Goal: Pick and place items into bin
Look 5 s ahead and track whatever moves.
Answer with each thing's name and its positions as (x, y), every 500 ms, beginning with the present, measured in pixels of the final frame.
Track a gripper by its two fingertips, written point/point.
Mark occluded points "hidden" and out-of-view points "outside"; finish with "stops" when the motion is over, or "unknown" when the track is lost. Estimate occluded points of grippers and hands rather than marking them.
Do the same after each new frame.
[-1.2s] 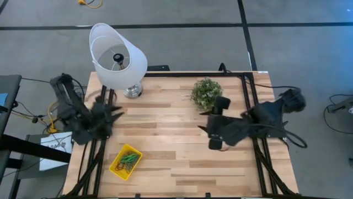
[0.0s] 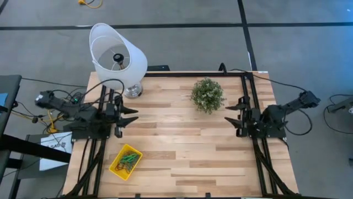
robot's left gripper: (138, 112)/(138, 117) (138, 107)/(139, 112) (133, 107)/(134, 112) (136, 119)/(135, 124) (137, 121)/(137, 126) (140, 118)/(140, 123) stops
robot's right gripper: (224, 118)/(225, 109) (220, 113)/(221, 106) (222, 115)/(223, 108) (222, 118)/(223, 110) stops

